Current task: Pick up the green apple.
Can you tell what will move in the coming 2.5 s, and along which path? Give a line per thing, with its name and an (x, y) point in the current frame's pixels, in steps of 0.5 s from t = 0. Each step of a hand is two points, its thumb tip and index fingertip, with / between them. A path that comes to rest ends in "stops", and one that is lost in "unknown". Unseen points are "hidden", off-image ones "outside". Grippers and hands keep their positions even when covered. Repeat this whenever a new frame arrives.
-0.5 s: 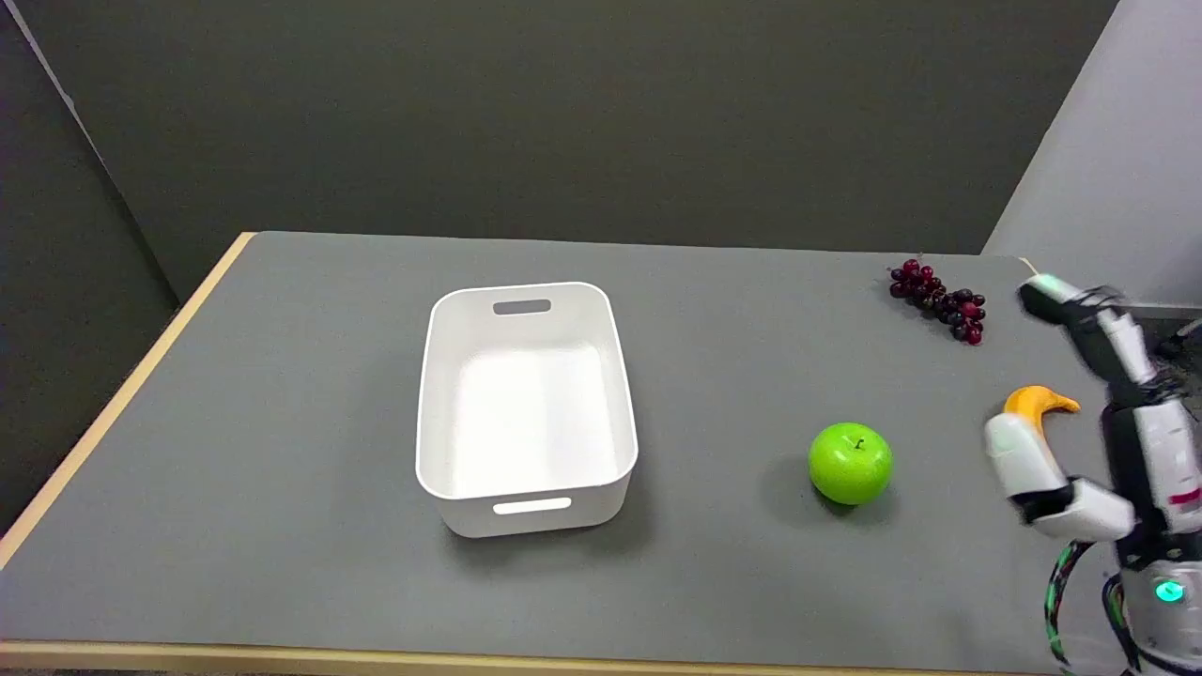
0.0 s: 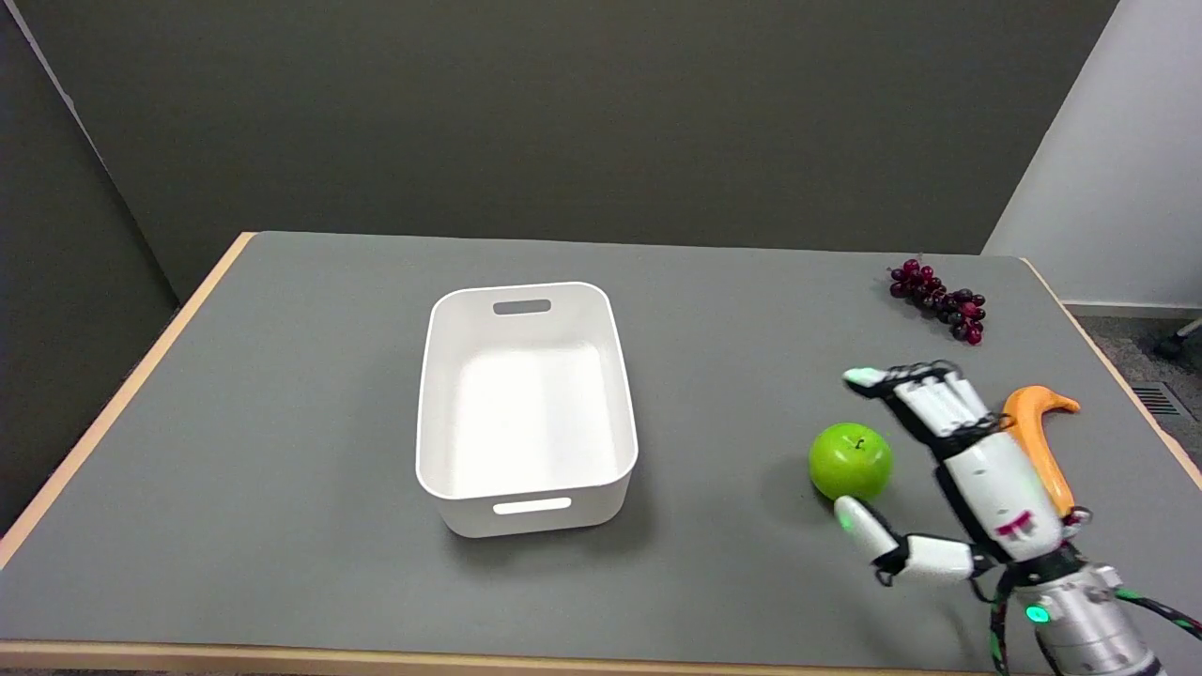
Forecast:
white five-fingered robot hand: (841, 503)/(847, 377) (798, 515)/(796, 394) (814, 505)/(816, 395) (829, 496)/(836, 396) (819, 499)/(836, 406) (802, 505)/(832, 419)

